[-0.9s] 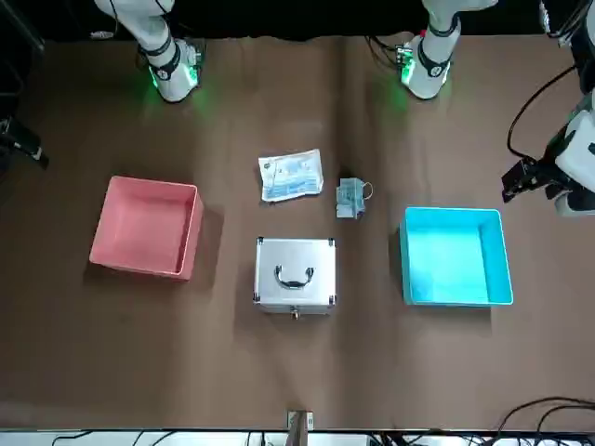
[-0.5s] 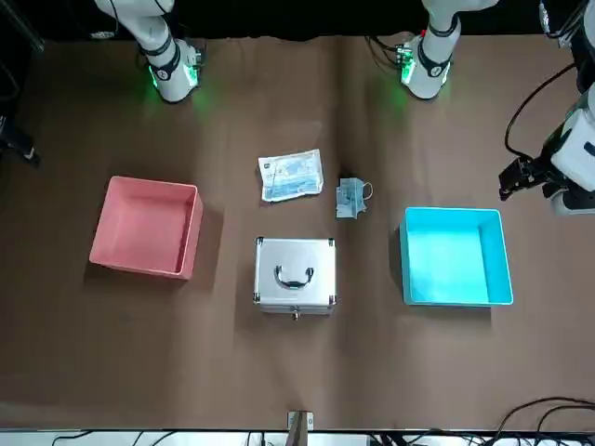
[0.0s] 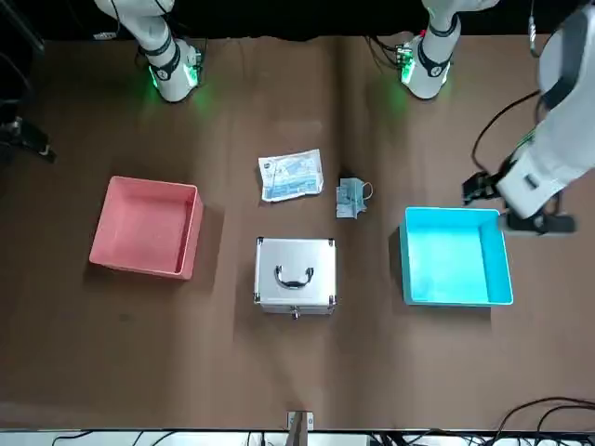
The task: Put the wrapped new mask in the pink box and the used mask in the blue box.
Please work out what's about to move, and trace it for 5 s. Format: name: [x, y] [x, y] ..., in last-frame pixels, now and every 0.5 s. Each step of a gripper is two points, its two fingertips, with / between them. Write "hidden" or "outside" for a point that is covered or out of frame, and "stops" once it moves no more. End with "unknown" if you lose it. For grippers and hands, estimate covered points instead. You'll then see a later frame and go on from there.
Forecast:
wrapped mask packet: [291, 176] [291, 176] [291, 176] [291, 176] [291, 176] [291, 176] [291, 176] [292, 176] [291, 180] [264, 170] [207, 172]
folded blue used mask: [351, 198] [351, 198] [351, 198] hidden hidden [356, 199] [387, 220] [427, 247] [441, 257] [439, 254] [437, 252]
left gripper: [52, 163]/[56, 155] [111, 180]/[110, 169] [152, 183]/[150, 174] [205, 183]/[205, 176] [248, 185]/[247, 178] [270, 184]/[271, 175] [278, 182]/[280, 173] [278, 181]/[280, 171] [272, 184]/[275, 174] [243, 177]/[245, 165] [183, 176]/[187, 166]
right gripper: [465, 205]/[463, 193] [405, 205]/[404, 196] [361, 203]/[360, 192] [335, 201]/[331, 190] [338, 200]/[337, 190] [344, 203]/[344, 194] [378, 219]/[378, 211] [423, 239]/[422, 232] [439, 253]/[439, 245] [439, 256]/[439, 248] [450, 253]/[450, 243]

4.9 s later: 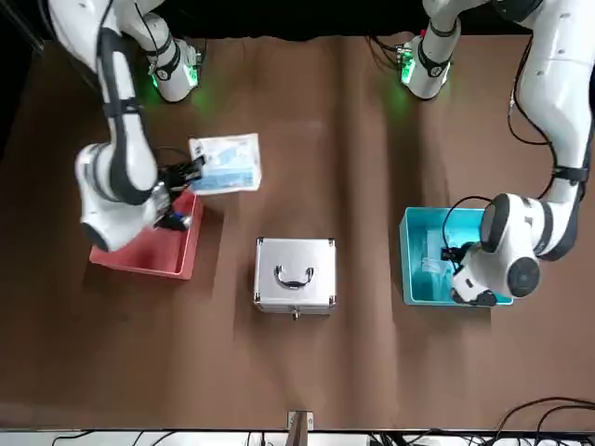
wrapped mask packet: [225, 164] [159, 193] [149, 205] [143, 216] [142, 225] [152, 227] [157, 230] stops
left gripper: [201, 170]/[205, 159] [134, 192]/[137, 184] [125, 203]/[129, 196] [120, 214]/[124, 207] [120, 222]/[123, 215] [127, 224]/[131, 216] [118, 225]/[120, 217] [100, 213]/[100, 206] [87, 198]/[87, 190] [63, 188]/[64, 180] [50, 182]/[53, 173]
right gripper: [442, 259]/[442, 249] [474, 237]/[472, 226] [487, 225]/[485, 214] [499, 213]/[497, 203] [509, 203]/[507, 193] stops

